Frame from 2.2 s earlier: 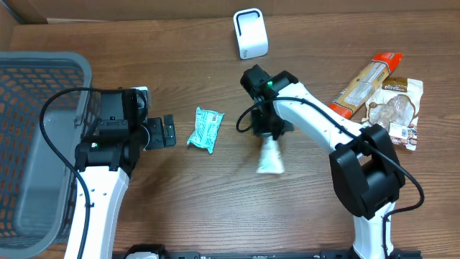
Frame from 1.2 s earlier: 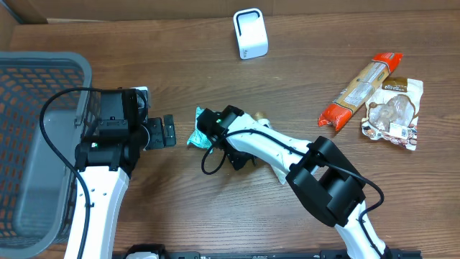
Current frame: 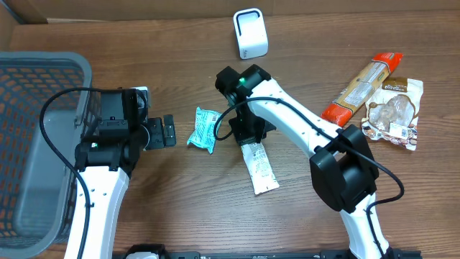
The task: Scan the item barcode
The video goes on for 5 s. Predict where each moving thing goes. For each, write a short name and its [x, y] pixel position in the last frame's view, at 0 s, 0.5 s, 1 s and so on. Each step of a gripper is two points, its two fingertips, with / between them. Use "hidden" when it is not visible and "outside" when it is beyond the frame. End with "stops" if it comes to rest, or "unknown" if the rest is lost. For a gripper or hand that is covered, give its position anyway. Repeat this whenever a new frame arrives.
white tube with gold cap: [257, 158] [257, 158] [255, 160] [249, 160] [249, 160] [247, 160] [254, 158] [262, 155] [270, 153] [269, 150] [266, 146]
robot's right gripper: [253, 142]/[253, 142] [262, 135]/[262, 135] [259, 156]/[259, 156] [247, 164]/[258, 161] [254, 146]/[276, 144] [240, 170]/[258, 171] [239, 160]/[248, 163] [247, 159]/[250, 159] [269, 153]/[276, 151] [259, 167]/[270, 164] [263, 167]/[263, 166]

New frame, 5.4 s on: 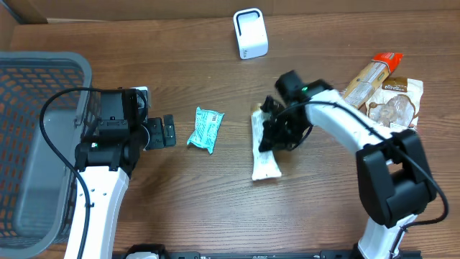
white tube with gold cap: [263, 143] [260, 109] [259, 104] [266, 61] [274, 17] [272, 12] [269, 18] [271, 29] [305, 36] [324, 63] [332, 88]
robot's right gripper: [261, 148]/[262, 148] [261, 119]/[261, 119] [260, 115]/[261, 115] [279, 28]/[280, 28] [278, 6]/[279, 5] [277, 20]/[277, 20] [277, 24]/[277, 24] [275, 35]/[275, 35] [311, 29]/[312, 29] [316, 77]/[317, 77] [334, 101]/[336, 102]

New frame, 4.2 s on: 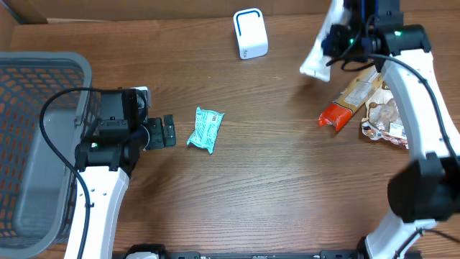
white tube with gold cap: [327, 37] [321, 81] [339, 94] [350, 101] stops
small teal packet: [206, 129] [206, 129] [206, 129] [206, 129] [206, 129] [206, 129] [206, 129] [206, 129] [213, 131] [226, 132] [239, 134]
spaghetti pack with orange ends: [361, 91] [361, 91] [370, 92] [376, 94] stops
brown and white snack pouch: [394, 112] [394, 112] [404, 110] [410, 108] stops
robot's right gripper: [324, 49]/[324, 49] [320, 89]/[320, 89] [347, 105]/[350, 106] [346, 110]/[373, 115] [328, 64]/[353, 72] [230, 95]/[251, 97] [212, 117]/[228, 120] [209, 127]/[221, 130] [206, 132]/[213, 134] [222, 139]/[222, 139] [259, 129]/[274, 119]

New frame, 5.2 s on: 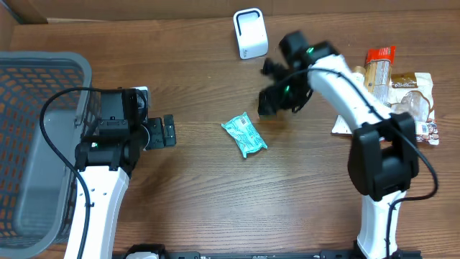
small teal packet: [244, 135] [244, 135] [244, 136] [244, 136] [243, 137] [242, 137] [242, 137] [242, 136] [240, 132] [238, 127] [242, 106]
robot's right gripper: [259, 112]/[275, 107] [218, 139]/[233, 138] [245, 147]/[263, 146] [258, 125]/[273, 124] [260, 148]/[271, 147] [250, 154]/[263, 154] [260, 121]/[281, 118] [248, 127]/[267, 124] [241, 136]/[250, 136] [243, 138]/[244, 139] [267, 89]/[267, 89]

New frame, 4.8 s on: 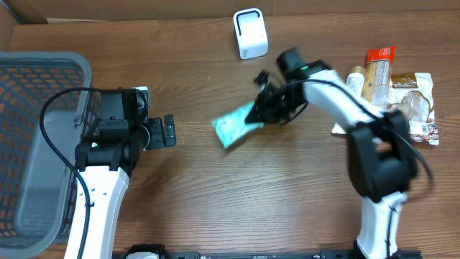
small teal packet: [237, 124] [250, 80] [263, 36] [268, 11] [263, 14] [260, 15] [256, 23] [289, 30] [392, 65] [387, 86] [384, 103]
robot's right gripper: [249, 117]/[249, 117] [279, 85]/[280, 85] [293, 63]/[293, 63] [278, 5]/[279, 4] [267, 11]/[267, 11] [266, 13]/[266, 12] [264, 23]/[264, 23] [314, 38]/[314, 38] [405, 75]/[406, 75] [386, 92]/[398, 103] [375, 98]/[391, 109]

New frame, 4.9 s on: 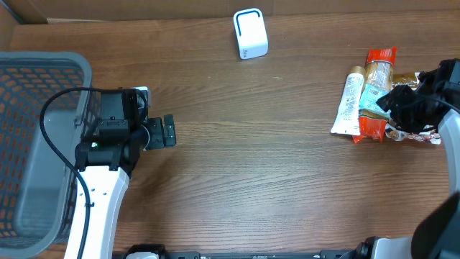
robot's left gripper: [132, 130]/[170, 126] [133, 130]/[170, 126] [132, 130]/[170, 126] [132, 130]/[170, 126] [132, 130]/[170, 126] [132, 130]/[170, 126] [133, 130]/[170, 126] [133, 130]/[170, 126] [124, 100]/[165, 98] [132, 131]/[173, 135] [137, 149]/[176, 152]
robot's right gripper: [377, 103]/[390, 114] [347, 109]/[386, 107] [351, 134]/[393, 128] [364, 102]/[411, 96] [343, 139]/[384, 132] [341, 148]/[379, 144] stops

